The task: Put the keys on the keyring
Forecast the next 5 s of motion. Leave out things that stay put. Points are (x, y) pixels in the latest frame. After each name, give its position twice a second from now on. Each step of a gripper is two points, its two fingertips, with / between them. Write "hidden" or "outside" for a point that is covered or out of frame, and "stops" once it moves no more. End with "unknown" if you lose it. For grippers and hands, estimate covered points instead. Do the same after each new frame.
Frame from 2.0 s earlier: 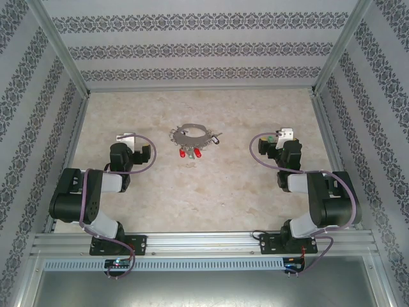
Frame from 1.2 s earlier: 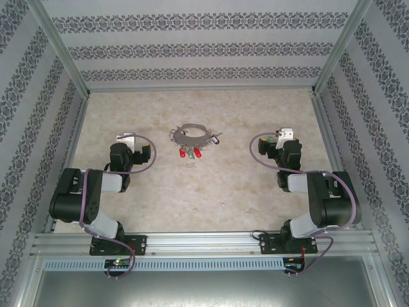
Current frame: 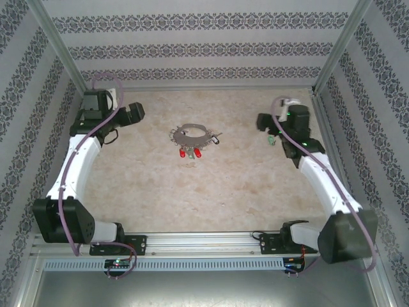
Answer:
metal keyring plate with tagged keys: (192, 137) (192, 137) (192, 137) (192, 137) (194, 138) (194, 138) (206, 152) stops
robot's left gripper: (119, 116)/(140, 110) (129, 151)/(149, 146) (126, 150)/(147, 145) (126, 150)/(147, 145) (126, 150)/(148, 145) (133, 148)/(153, 145) (140, 148)/(161, 147) (144, 150)/(164, 151) (152, 153)/(172, 157) (154, 153)/(174, 159) (155, 154)/(175, 160)
robot's right gripper: (262, 116)/(284, 120) (204, 141)/(216, 137) (200, 141)/(207, 141) (202, 144)/(207, 144) (207, 146)/(210, 146) (206, 147)/(206, 147) (211, 165)/(218, 163) (221, 141)/(229, 139) (223, 156)/(230, 156) (212, 167)/(216, 167) (213, 168)/(218, 168)

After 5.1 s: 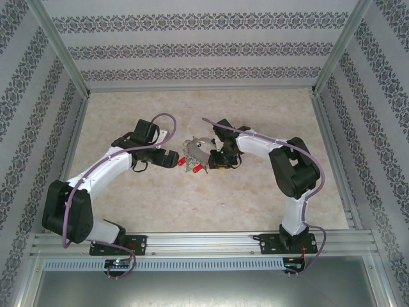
metal keyring plate with tagged keys: (204, 152) (204, 152) (204, 152) (204, 152) (205, 152) (210, 151) (219, 153) (228, 155) stops
robot's left gripper: (155, 154)/(175, 160) (155, 154)/(175, 160) (155, 154)/(175, 161) (155, 154)/(175, 161) (155, 154)/(175, 161) (158, 155)/(178, 162) (163, 150)/(183, 156) (173, 153)/(191, 154) (185, 157)/(201, 158) (183, 166)/(199, 168) (182, 163)/(199, 165)
robot's right gripper: (212, 168)/(217, 168) (215, 163)/(220, 163) (214, 164)/(219, 164) (208, 166)/(214, 166) (213, 165)/(215, 165) (221, 160)/(221, 160) (225, 169)/(225, 169) (246, 157)/(251, 156) (232, 160)/(238, 160) (229, 165)/(232, 166) (229, 167)/(231, 168)

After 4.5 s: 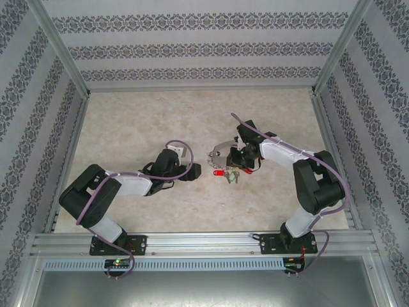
metal keyring plate with tagged keys: (228, 155) (229, 155) (230, 154) (233, 152) stops
robot's left gripper: (183, 166)/(199, 168) (182, 163)/(199, 165) (202, 155)/(218, 159) (208, 155)/(225, 161) (206, 150)/(225, 154) (205, 150)/(224, 151) (204, 149)/(222, 149) (204, 149)/(222, 148) (197, 150)/(216, 149) (202, 146)/(219, 143) (224, 147)/(237, 145)
robot's right gripper: (229, 165)/(232, 166) (229, 167)/(231, 168) (236, 165)/(237, 165) (243, 163)/(248, 164) (242, 174)/(252, 174) (239, 169)/(261, 169) (236, 171)/(257, 168) (245, 167)/(266, 161) (240, 164)/(262, 162) (236, 167)/(237, 167) (237, 169)/(237, 169)

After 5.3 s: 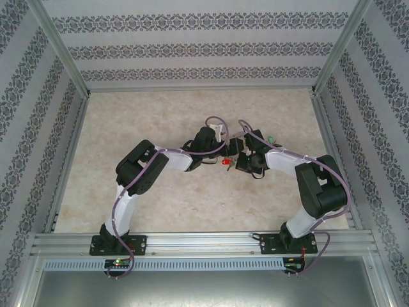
robot's left gripper: (232, 147)/(244, 145) (224, 145)/(238, 143) (219, 147)/(234, 144) (219, 147)/(233, 144) (219, 147)/(233, 144) (220, 149)/(233, 145) (220, 149)/(233, 145) (216, 147)/(229, 143) (217, 148)/(230, 143) (216, 148)/(229, 142) (213, 147)/(225, 140)
robot's right gripper: (241, 168)/(241, 168) (245, 169)/(245, 169) (254, 163)/(254, 164) (240, 167)/(240, 167) (252, 164)/(253, 164) (250, 158)/(252, 158) (232, 165)/(234, 165) (225, 162)/(227, 163) (226, 165)/(229, 165) (230, 169)/(233, 169) (223, 167)/(226, 168)

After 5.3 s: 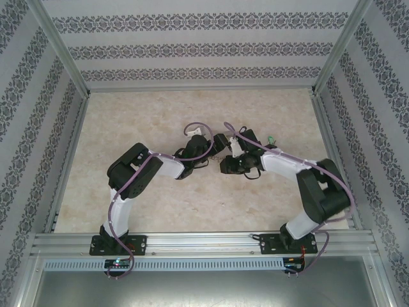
robot's left gripper: (213, 147)/(225, 139) (219, 149)/(232, 141) (199, 148)/(215, 141) (175, 159)/(193, 153) (171, 159)/(190, 153) (170, 160)/(190, 156) (170, 161)/(189, 158) (168, 164)/(187, 161) (167, 164)/(187, 161) (174, 154)/(193, 157) (179, 139)/(196, 148)
robot's right gripper: (221, 170)/(225, 170) (237, 163)/(242, 164) (246, 165)/(256, 166) (240, 166)/(253, 166) (255, 160)/(265, 160) (239, 150)/(245, 153) (235, 151)/(239, 153) (232, 156)/(237, 157) (235, 157)/(238, 158) (236, 157)/(236, 157) (230, 152)/(230, 152)

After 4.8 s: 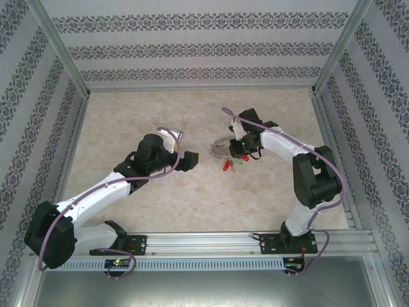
metal keyring plate with tagged keys: (229, 148) (224, 150) (222, 152) (222, 152) (222, 152) (222, 152) (222, 152) (222, 152) (221, 152) (213, 160) (206, 173)
robot's left gripper: (179, 145)/(198, 154) (173, 141)/(190, 150) (173, 152)/(189, 160) (173, 155)/(189, 162) (172, 156)/(188, 163) (171, 156)/(187, 163) (171, 156)/(187, 163) (171, 156)/(187, 163) (175, 155)/(190, 163) (181, 145)/(195, 155) (190, 143)/(197, 154)
robot's right gripper: (232, 153)/(233, 153) (227, 156)/(227, 156) (226, 162)/(229, 161) (227, 160)/(230, 160) (227, 162)/(229, 162) (227, 164)/(229, 163) (227, 163)/(230, 163) (228, 162)/(228, 162) (228, 157)/(228, 157) (220, 152)/(220, 152) (214, 159)/(214, 159)

